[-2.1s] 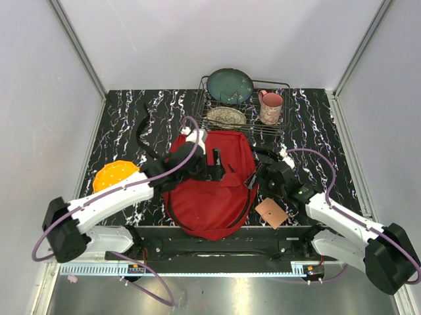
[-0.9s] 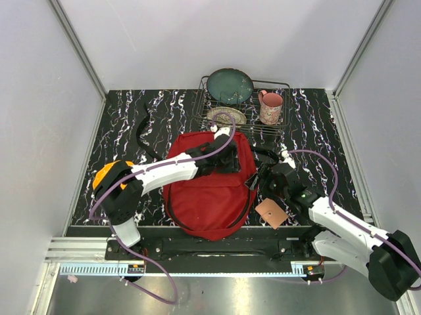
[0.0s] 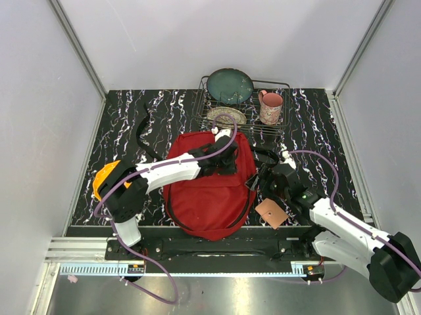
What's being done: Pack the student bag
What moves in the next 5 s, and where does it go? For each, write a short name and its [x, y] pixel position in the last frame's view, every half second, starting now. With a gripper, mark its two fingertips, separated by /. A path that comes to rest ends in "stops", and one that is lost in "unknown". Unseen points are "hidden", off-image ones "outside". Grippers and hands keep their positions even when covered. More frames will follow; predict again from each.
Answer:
robot's left gripper: [236, 169]/[236, 169] [234, 168]/[234, 168] [232, 168]/[232, 168] [231, 167]/[231, 167] [228, 166]/[228, 166] [225, 166]/[225, 166] stops
robot's right gripper: [247, 184]/[260, 190] [248, 179]/[259, 184] [249, 175]/[259, 181] [245, 176]/[253, 181] [239, 178]/[246, 182] [235, 177]/[242, 181] [231, 172]/[240, 177] [228, 173]/[235, 177] [228, 174]/[235, 177] [233, 176]/[233, 176] [236, 175]/[236, 175]

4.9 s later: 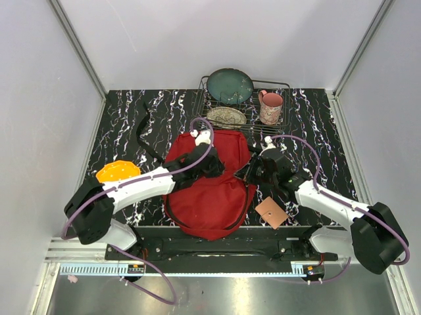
robot's left gripper: [223, 167]/[223, 167] [214, 167]/[214, 167] [192, 170]/[192, 170] [180, 173]/[180, 173] [163, 179]/[184, 173] [162, 173]/[184, 170] [160, 174]/[182, 172] [155, 172]/[177, 171] stops
robot's right gripper: [236, 174]/[236, 174] [239, 175]/[239, 175] [243, 173]/[243, 173] [242, 172]/[242, 172] [244, 169]/[249, 171] [257, 159]/[274, 168] [281, 169]/[297, 184] [290, 189]/[302, 208] [281, 200]/[292, 220] [275, 199]/[285, 218] [277, 200]/[285, 216]

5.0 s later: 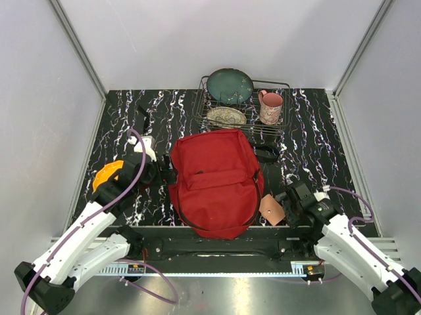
peach leather wallet: [272, 210] [270, 205] [268, 200] [278, 190] [276, 173] [256, 166] [243, 165] [231, 165] [220, 164] [216, 163] [208, 163]
robot's left gripper: [154, 172]/[177, 171] [155, 173]/[177, 171] [155, 173]/[177, 172] [155, 173]/[177, 172] [157, 173]/[178, 172] [167, 169]/[186, 170] [175, 163]/[189, 162] [191, 165]/[199, 163] [202, 164]/[207, 162] [207, 163]/[208, 162] [201, 164]/[201, 164]
robot's right gripper: [277, 200]/[285, 216] [278, 203]/[280, 207] [277, 195]/[277, 195] [290, 183]/[290, 183] [289, 166]/[289, 166] [264, 156]/[264, 156] [254, 155]/[254, 155] [243, 155]/[243, 155] [230, 152]/[230, 152] [226, 152]/[226, 152] [223, 152]/[231, 161]

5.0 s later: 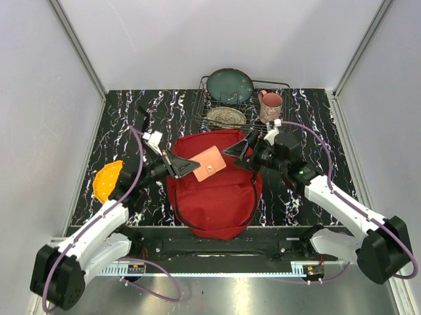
peach leather wallet: [207, 163] [198, 158] [195, 158] [194, 159] [194, 158] [195, 157] [196, 157] [197, 160] [201, 161] [235, 156] [267, 160]
robot's left gripper: [198, 163]/[199, 163] [187, 158]/[188, 158] [186, 159]/[187, 159] [187, 160]/[187, 160] [187, 159]/[187, 159] [187, 159]/[188, 159] [189, 159]/[189, 159] [190, 160]/[191, 160] [192, 162]/[194, 161] [182, 150]/[197, 150] [201, 159]/[217, 162]
robot's right gripper: [224, 152]/[232, 162] [205, 170]/[215, 177] [196, 166]/[205, 172] [196, 158]/[204, 165] [198, 158]/[203, 163] [198, 158]/[203, 163] [198, 158]/[204, 164] [199, 159]/[205, 164] [204, 163]/[204, 163] [246, 154]/[246, 154] [272, 165]/[272, 165]

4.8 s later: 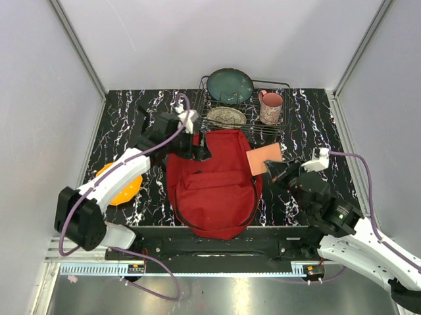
peach leather wallet: [265, 159] [270, 162] [270, 162] [269, 164] [265, 166] [264, 168] [265, 169] [266, 169] [265, 169] [265, 170] [253, 171]
robot's left gripper: [195, 152]/[211, 155] [202, 161]/[219, 165] [206, 162]/[211, 163] [209, 162]/[209, 162] [206, 165]/[218, 168] [217, 176]/[222, 178] [214, 174]/[228, 181] [212, 169]/[224, 173] [211, 168]/[217, 170] [205, 171]/[209, 172] [204, 170]/[204, 170]
robot's right gripper: [268, 163]/[268, 163] [272, 166]/[272, 166] [272, 166]/[272, 166] [271, 167]/[271, 167] [268, 170]/[268, 170] [267, 171]/[267, 171] [267, 173]/[267, 173] [268, 172]/[268, 172] [268, 173]/[268, 173] [267, 173]/[267, 173] [263, 173]/[263, 173]

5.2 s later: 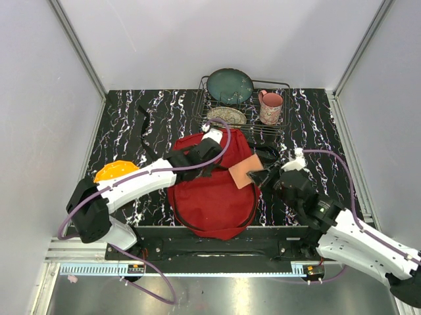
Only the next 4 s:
peach leather wallet: [247, 171] [235, 176] [223, 180] [211, 185] [220, 176] [227, 172] [232, 171] [228, 167] [221, 164]
robot's left gripper: [205, 166]/[205, 166] [205, 164]/[205, 164] [205, 164]/[205, 164] [205, 164]/[205, 164] [205, 162]/[205, 162] [209, 164]/[209, 164] [216, 164]/[216, 164] stops
robot's right gripper: [250, 174]/[250, 174] [224, 178]/[224, 178] [216, 183]/[216, 183] [216, 186]/[216, 186] [226, 176]/[226, 176] [232, 172]/[232, 172] [237, 171]/[237, 171] [231, 170]/[231, 170] [221, 165]/[221, 165]

